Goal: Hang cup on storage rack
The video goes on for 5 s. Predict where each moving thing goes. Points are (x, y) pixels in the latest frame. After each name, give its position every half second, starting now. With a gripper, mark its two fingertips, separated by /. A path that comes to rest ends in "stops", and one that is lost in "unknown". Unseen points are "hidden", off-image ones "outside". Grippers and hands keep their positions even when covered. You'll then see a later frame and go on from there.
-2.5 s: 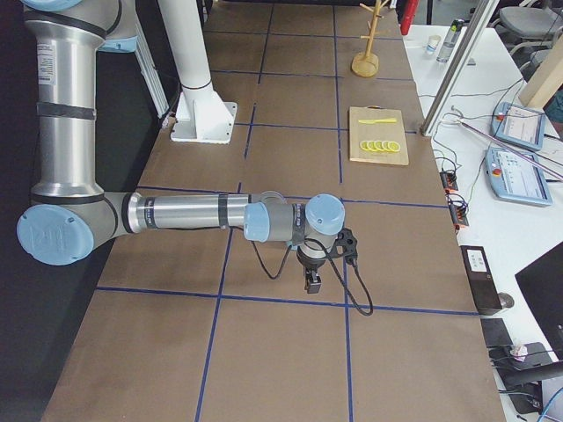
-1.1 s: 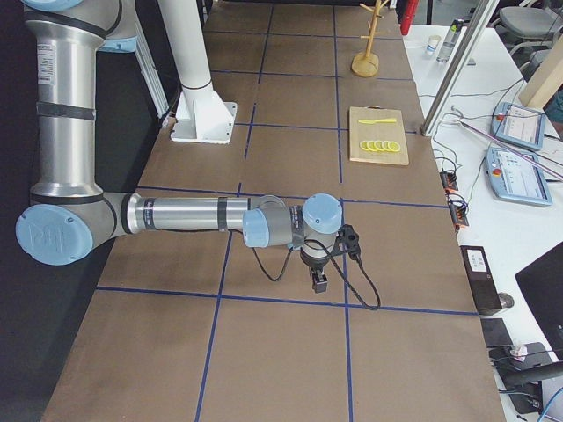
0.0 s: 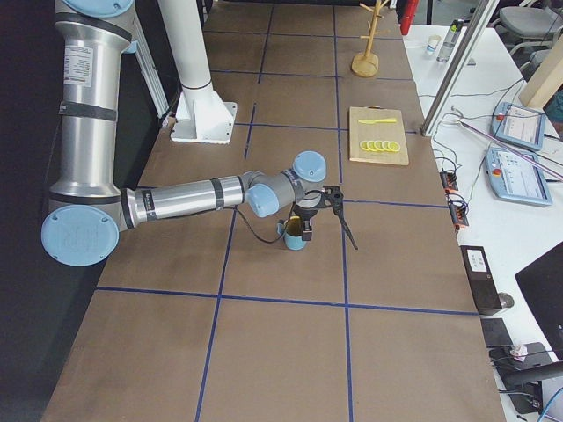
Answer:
blue cup with yellow interior: (295, 234) (295, 234) (295, 234) (295, 206) (296, 149) (300, 126) (301, 119) (301, 120) (301, 120) (301, 120) hidden
robot's left gripper: outside outside outside outside outside outside outside outside/(313, 1) (323, 13)/(315, 19) (320, 38)/(309, 42) (311, 66)/(299, 72)
robot's right gripper: (302, 215)/(305, 238) (292, 225)/(294, 248) (294, 236)/(295, 251) (298, 219)/(298, 220) (299, 152)/(299, 153) (299, 120)/(299, 121) (300, 121)/(299, 122) (301, 117)/(299, 122) (309, 110)/(303, 126) (320, 120)/(314, 139) (329, 135)/(324, 155)

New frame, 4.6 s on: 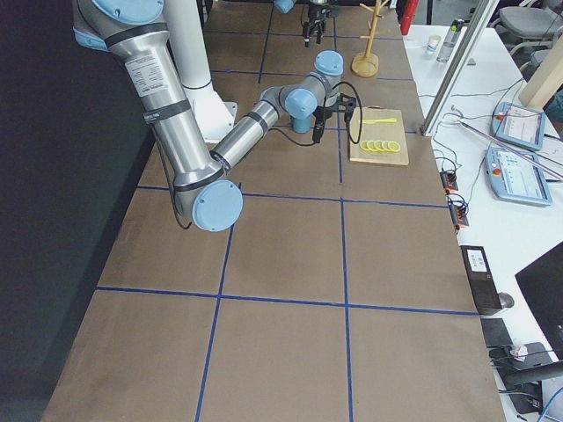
blue cup with yellow interior: (301, 120) hidden hidden hidden hidden hidden hidden (312, 99) (339, 78) (360, 58) (371, 43)
robot's left gripper: (317, 42)/(307, 46) (308, 71)/(296, 78) (301, 93)/(288, 100) (300, 103)/(287, 110) (299, 108)/(287, 114) (299, 111)/(289, 116) (294, 115)/(290, 117) (305, 100)/(302, 101) (331, 79)/(329, 80) (350, 60)/(351, 58) (361, 43)/(364, 41)
robot's right gripper: (322, 123)/(317, 141) (330, 138)/(326, 158) (335, 144)/(331, 165) stops

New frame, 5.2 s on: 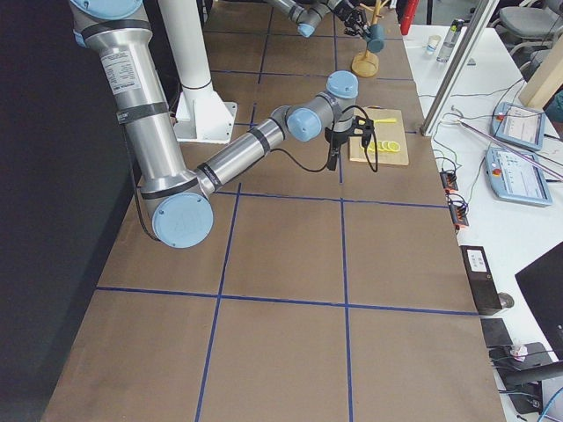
blue cup with yellow interior: (375, 38) (379, 30) (384, 22) (385, 19) (383, 21) stops
robot's left gripper: (365, 37)/(367, 34) (376, 19)/(379, 15) (379, 15)/(382, 10) (379, 15)/(381, 11) (376, 18)/(378, 13) (376, 17)/(378, 12) (373, 19)/(379, 9) (365, 20)/(375, 2) (352, 20)/(361, 3) (346, 18)/(349, 9) (346, 8)/(345, 11)
robot's right gripper: (337, 148)/(332, 169) (337, 148)/(333, 169) (337, 148)/(333, 169) (337, 148)/(333, 169) (337, 146)/(333, 167) (336, 146)/(332, 166) (336, 145)/(332, 166) (335, 145)/(331, 165) (334, 146)/(330, 166) (332, 145)/(328, 166) (326, 155)/(323, 176)

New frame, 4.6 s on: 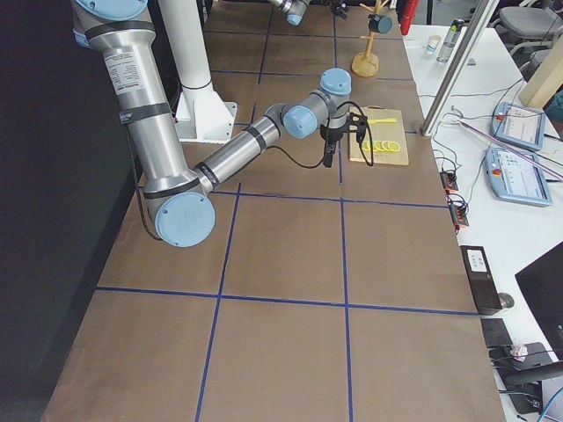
robot's left gripper: (346, 16)/(348, 9) (346, 5)/(345, 10) outside/(345, 4) outside outside/(317, 4) (313, 1)/(311, 8) outside outside stops
robot's right gripper: (332, 146)/(328, 166) (325, 161)/(322, 182) (328, 191)/(329, 214) (329, 229)/(332, 254) (327, 254)/(332, 281) (327, 251)/(333, 280) (313, 261)/(321, 291) (294, 271)/(302, 302) (288, 272)/(296, 302) stops

